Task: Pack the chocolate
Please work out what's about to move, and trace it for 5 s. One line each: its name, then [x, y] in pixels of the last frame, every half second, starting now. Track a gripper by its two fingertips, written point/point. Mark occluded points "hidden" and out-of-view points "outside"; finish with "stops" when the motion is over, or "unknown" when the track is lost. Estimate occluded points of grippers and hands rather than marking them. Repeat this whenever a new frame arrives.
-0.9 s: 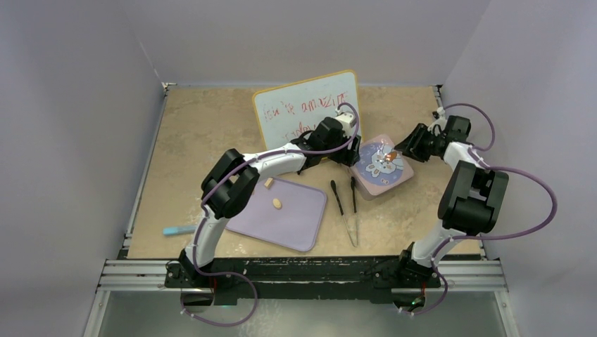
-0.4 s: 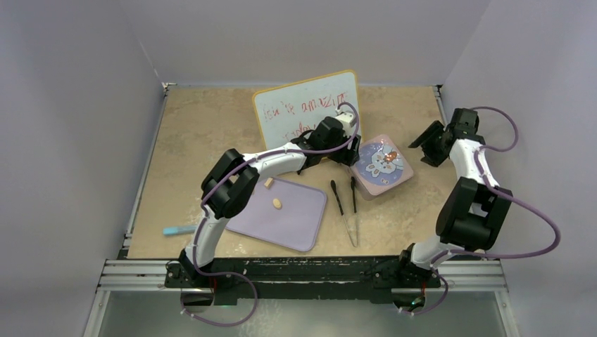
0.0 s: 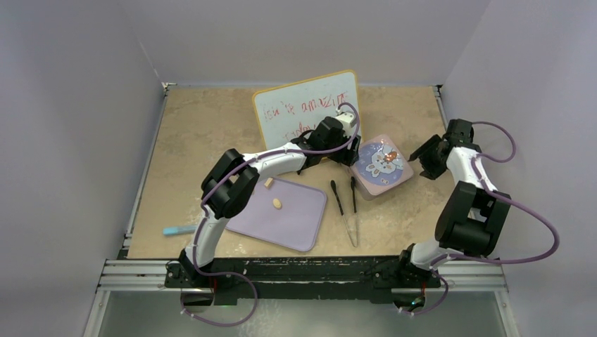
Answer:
robot's right gripper: [410, 161]/[421, 172] [409, 167]/[417, 176] [407, 167]/[412, 173] [406, 169]/[410, 175] [405, 169]/[409, 174] [408, 165]/[415, 174] [397, 141]/[400, 143] [388, 147]/[388, 147] [391, 134]/[391, 134] [386, 139]/[386, 139] [397, 125]/[397, 125]

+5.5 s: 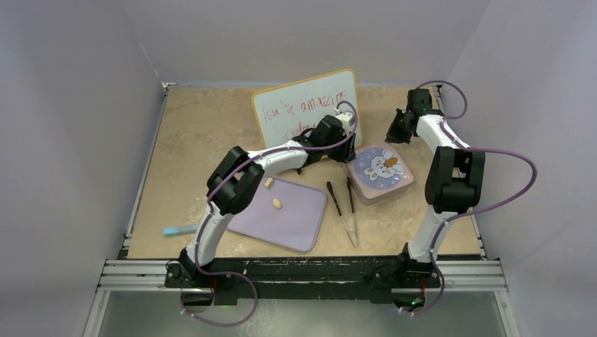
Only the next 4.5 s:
pink tin with rabbit lid: [380, 172] [380, 172] [380, 172] [380, 172] [380, 172] [380, 172] [380, 172] [387, 171] [396, 170] [404, 169]
robot's left gripper: [347, 154]/[354, 157] [348, 152]/[355, 155] [355, 144]/[360, 146] [355, 154]/[358, 156] [337, 139]/[348, 143] [270, 147]/[296, 155] [237, 172]/[264, 179] [236, 173]/[263, 181] [241, 177]/[268, 183] [245, 167]/[272, 173]
robot's right gripper: [387, 141]/[387, 141] [402, 144]/[402, 144] [403, 170]/[403, 170] [408, 165]/[408, 165] [379, 158]/[379, 158] [342, 164]/[342, 164] [343, 165]/[343, 165] [357, 163]/[357, 163] [379, 164]/[381, 164] [368, 152]/[396, 154]

